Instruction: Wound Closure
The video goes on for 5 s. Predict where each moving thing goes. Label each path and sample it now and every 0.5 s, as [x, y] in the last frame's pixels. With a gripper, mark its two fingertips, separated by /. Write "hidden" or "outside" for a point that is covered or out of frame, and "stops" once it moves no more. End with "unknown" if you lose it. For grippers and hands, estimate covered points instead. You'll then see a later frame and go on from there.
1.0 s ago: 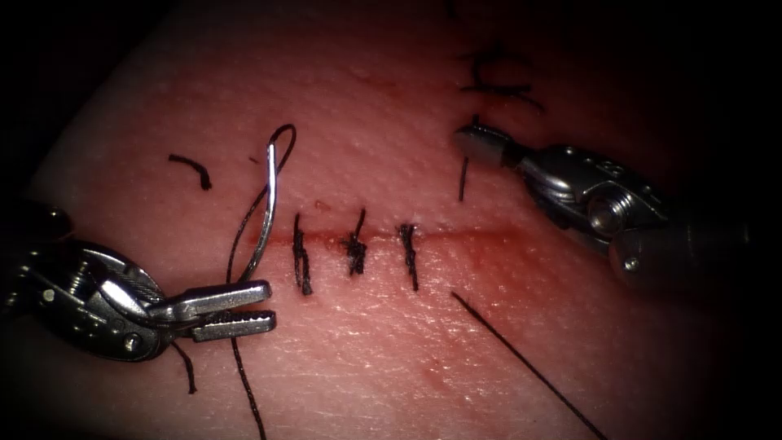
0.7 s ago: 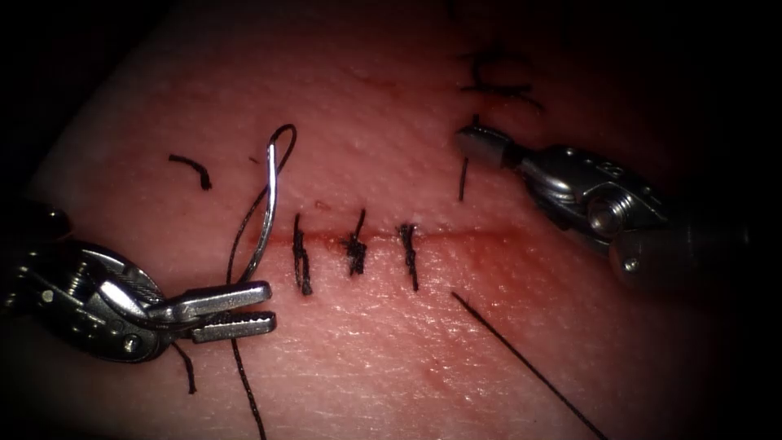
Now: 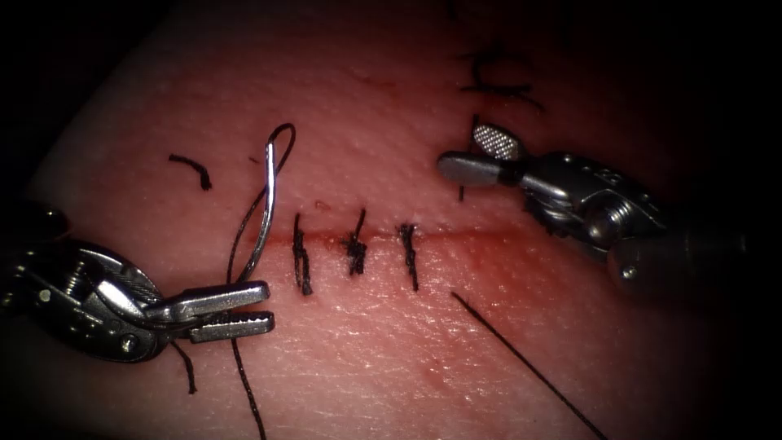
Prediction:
curved metal suture needle: [247, 271] [246, 271] [246, 271] [246, 271] [246, 271] [246, 271] [246, 271] [246, 271] [242, 269] [232, 263] [210, 230]
left gripper: [266, 290]/[272, 321] [265, 290]/[271, 321] [265, 292]/[270, 324] [265, 293]/[270, 324] [264, 293]/[269, 325] [264, 293]/[269, 325] [264, 293]/[269, 325] [263, 293]/[269, 325] [259, 290]/[265, 322] [251, 283]/[256, 314] [230, 247]/[237, 279]
right gripper: [439, 165]/[475, 126] [439, 172]/[477, 138] [444, 159]/[481, 131] [441, 154]/[466, 135] [439, 149]/[451, 139] [440, 137]/[445, 132] [448, 117]/[452, 110] [458, 102]/[462, 95] [449, 114]/[462, 97] [452, 137]/[481, 100] [469, 164]/[500, 118]

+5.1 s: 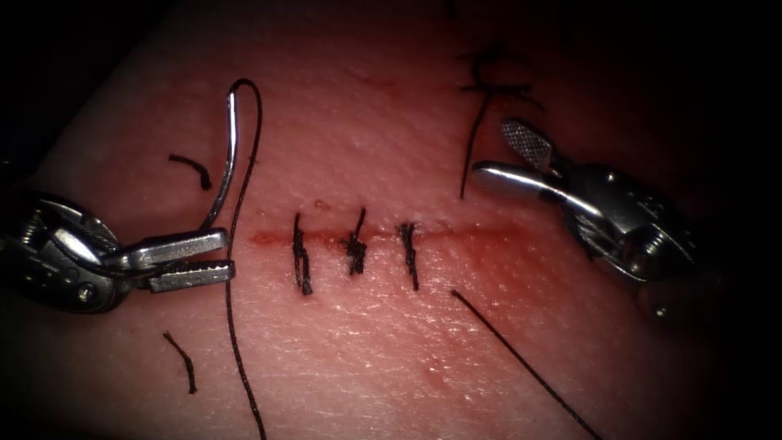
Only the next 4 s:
curved metal suture needle: [205, 222] [187, 133] [199, 163] [169, 201] [113, 223] [84, 232] [74, 241] stops
long black suture thread: [246, 379] [254, 352] [257, 363] [257, 369] [257, 366] [254, 364] stops
short black thread scrap: [193, 167] [193, 167] [193, 167] [192, 167] [182, 178] [175, 185] stops
left gripper: [225, 238]/[232, 270] [209, 136]/[216, 165] [224, 162]/[227, 193] [165, 169]/[166, 246] [61, 158]/[65, 267] outside outside outside [202, 260]/[202, 379]
right gripper: [473, 170]/[503, 122] [473, 198]/[502, 147] [472, 201]/[502, 150] [470, 207]/[500, 155] [466, 214]/[496, 160] [464, 217]/[494, 162] [463, 217]/[493, 163] [463, 235]/[484, 171] [463, 253]/[477, 178]

